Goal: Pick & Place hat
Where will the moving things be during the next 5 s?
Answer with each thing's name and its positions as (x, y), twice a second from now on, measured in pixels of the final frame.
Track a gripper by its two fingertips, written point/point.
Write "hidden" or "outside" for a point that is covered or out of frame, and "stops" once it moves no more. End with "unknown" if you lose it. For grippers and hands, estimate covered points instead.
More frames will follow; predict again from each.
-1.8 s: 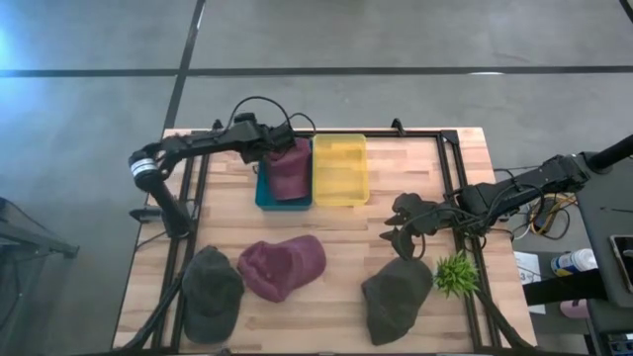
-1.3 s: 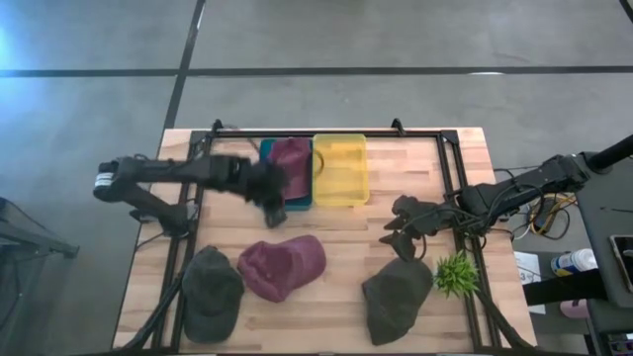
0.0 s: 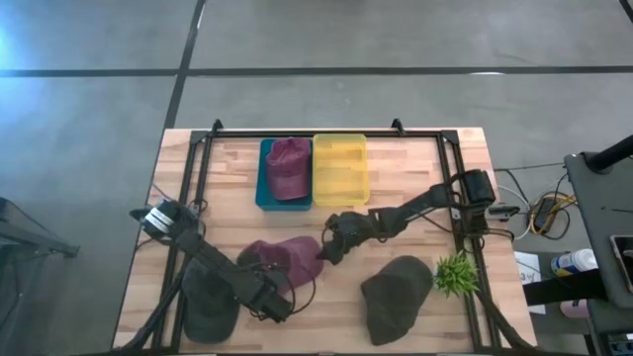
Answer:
maroon baseball cap: (281, 267) (291, 262) (315, 246) (338, 258) (332, 276) (330, 276) (330, 274) (327, 269) (326, 271) (324, 274) (322, 276)
robot's left gripper: (261, 281)/(263, 287) (286, 273)/(288, 279) (285, 261)/(289, 268) (284, 232)/(289, 239) (324, 259)/(327, 266) (316, 265)/(319, 271) (294, 228)/(298, 235) (268, 236)/(273, 240) (326, 258)/(329, 263) (335, 268)/(337, 274) (331, 275)/(333, 281)
robot's right gripper: (316, 258)/(321, 253) (317, 265)/(319, 260) (341, 252)/(341, 252) (364, 256)/(363, 256) (358, 272)/(358, 273) (356, 272)/(356, 272) (356, 271)/(356, 271) (357, 267)/(357, 267) (354, 266)/(354, 266) (344, 267)/(344, 267) (340, 265)/(340, 265)

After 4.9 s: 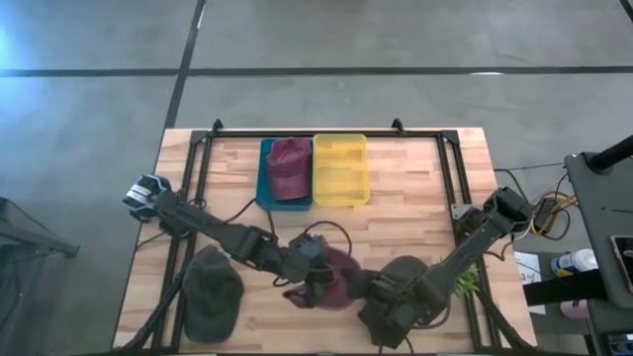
maroon baseball cap: (322, 276) (321, 276) (321, 274) (326, 264) (330, 255) (328, 240) (314, 215) (295, 180) (289, 165) (303, 200) (313, 237)
robot's left gripper: (333, 275)/(334, 281) (321, 272)/(323, 278) (326, 262)/(329, 268) (324, 262)/(328, 270) (302, 255)/(306, 263) (293, 247)/(298, 257) (283, 232)/(287, 244) (257, 206)/(262, 217) (234, 178)/(240, 189) (228, 188)/(234, 196) (265, 224)/(269, 231)
robot's right gripper: (341, 266)/(341, 266) (342, 256)/(341, 256) (341, 263)/(340, 263) (343, 263)/(341, 260) (348, 261)/(347, 261) (351, 248)/(351, 248) (339, 233)/(340, 232) (311, 188)/(312, 187) (290, 179)/(290, 179) (321, 213)/(321, 213) (339, 252)/(339, 252)

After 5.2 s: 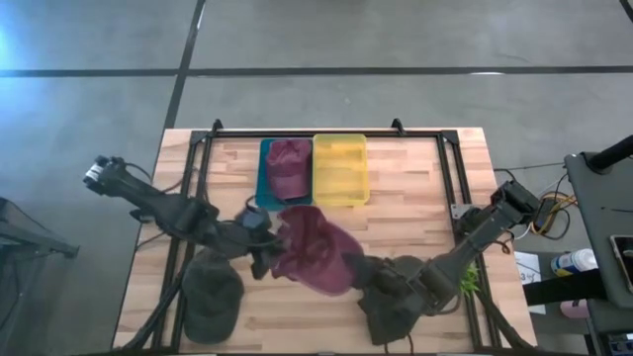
maroon baseball cap: (316, 251) (321, 272) (311, 275) (305, 270) (303, 268) (301, 271) (299, 263) (302, 260) (304, 264) (306, 270) (310, 276)
robot's left gripper: (283, 242)/(286, 250) (323, 281)/(323, 289) (307, 294)/(307, 303) (296, 278)/(296, 287) (277, 235)/(280, 242) (279, 243)/(284, 249) (304, 258)/(307, 263) (312, 259)/(314, 265) (308, 265)/(310, 271) (306, 271)/(309, 277) (310, 263)/(313, 269)
robot's right gripper: (344, 255)/(344, 255) (342, 267)/(342, 267) (332, 274)/(332, 274) (327, 262)/(327, 262) (325, 265)/(325, 265) (323, 266)/(323, 266) (319, 267)/(319, 267) (324, 258)/(324, 258) (324, 261)/(324, 261) (330, 269)/(325, 265) (350, 271)/(346, 262)

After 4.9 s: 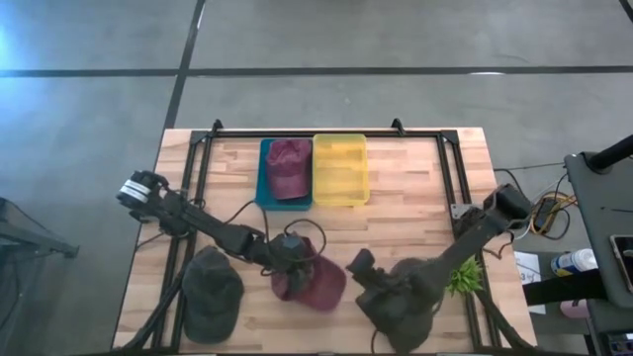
maroon baseball cap: (310, 277) (311, 274) (308, 272) (307, 271) (307, 270) (305, 270) (289, 257) (265, 241) (284, 182) (282, 179) (280, 176)
robot's left gripper: (308, 265)/(312, 271) (287, 276)/(288, 284) (283, 277)/(282, 285) (284, 288)/(281, 296) (291, 295)/(288, 303) (265, 267)/(264, 276) (258, 240)/(259, 249) (242, 207)/(244, 216) (235, 185)/(239, 194) stops
robot's right gripper: (352, 274)/(346, 266) (334, 284)/(334, 270) (321, 314)/(318, 301) (310, 309)/(311, 297) (313, 302)/(315, 292) (313, 291)/(313, 290) (299, 276)/(299, 276) (281, 256)/(281, 255) (290, 195)/(290, 195) (282, 175)/(282, 175) (280, 182)/(280, 183)

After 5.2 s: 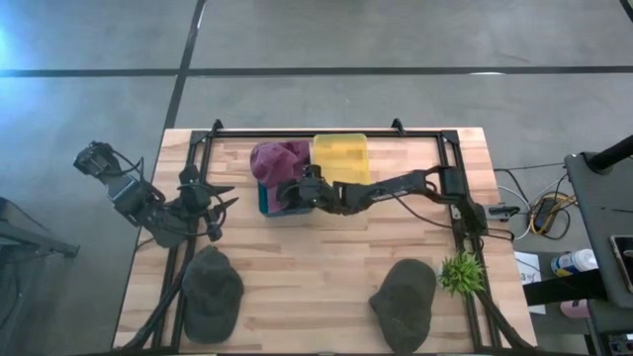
maroon baseball cap: (279, 175) (285, 181) (291, 187) (298, 193) (298, 193) (297, 196) (296, 203) stops
maroon baseball cap: (288, 172) (292, 178) (296, 185) (300, 191) (300, 191) hidden hidden hidden hidden hidden hidden
teal plastic bin: (285, 180) (290, 187) (295, 194) (301, 201) (301, 201) (300, 202) (299, 209) stops
robot's left gripper: (235, 189)/(239, 198) (237, 186)/(241, 195) (256, 191)/(259, 200) (275, 188)/(278, 197) (269, 181)/(272, 189) (275, 183)/(277, 190) (276, 176)/(278, 184) (275, 210)/(275, 218) (271, 257)/(269, 265) (304, 279)/(303, 288) (357, 293)/(357, 303)
robot's right gripper: (280, 182)/(283, 183) (293, 188)/(300, 185) (301, 197)/(309, 193) (309, 208)/(324, 195) (316, 202)/(328, 183) (308, 203)/(314, 183) (309, 201)/(312, 180) (335, 214)/(335, 191) (388, 251)/(391, 230) (416, 264)/(420, 247) (425, 270)/(426, 254)

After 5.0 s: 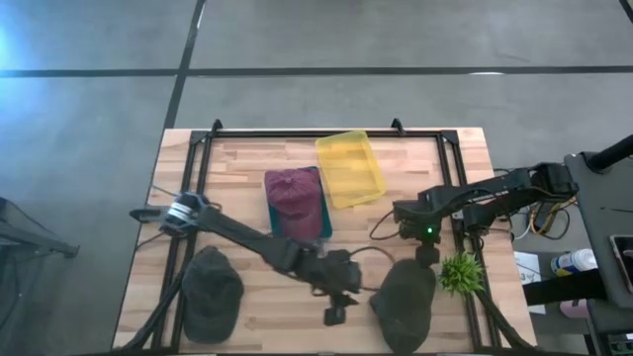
dark grey baseball cap: (405, 305) (405, 305) (402, 309) (380, 291) (355, 248) (359, 187) (344, 194) (339, 180) (344, 176) stops
robot's left gripper: (357, 293)/(357, 303) (378, 297)/(377, 306) (365, 293)/(365, 302) (359, 267)/(360, 277) (316, 241)/(320, 250) (296, 208)/(301, 217) (300, 173)/(306, 180) (307, 167)/(310, 176) (285, 135)/(289, 141) (316, 156)/(319, 162) (341, 177)/(344, 183)
robot's right gripper: (425, 270)/(426, 254) (420, 276)/(421, 262) (416, 289)/(415, 279) (413, 286)/(413, 285) (384, 247)/(384, 246) (399, 207)/(399, 207) (374, 205)/(374, 205) (361, 193)/(361, 193) (374, 190)/(374, 190) (380, 189)/(380, 189) (366, 189)/(366, 189)

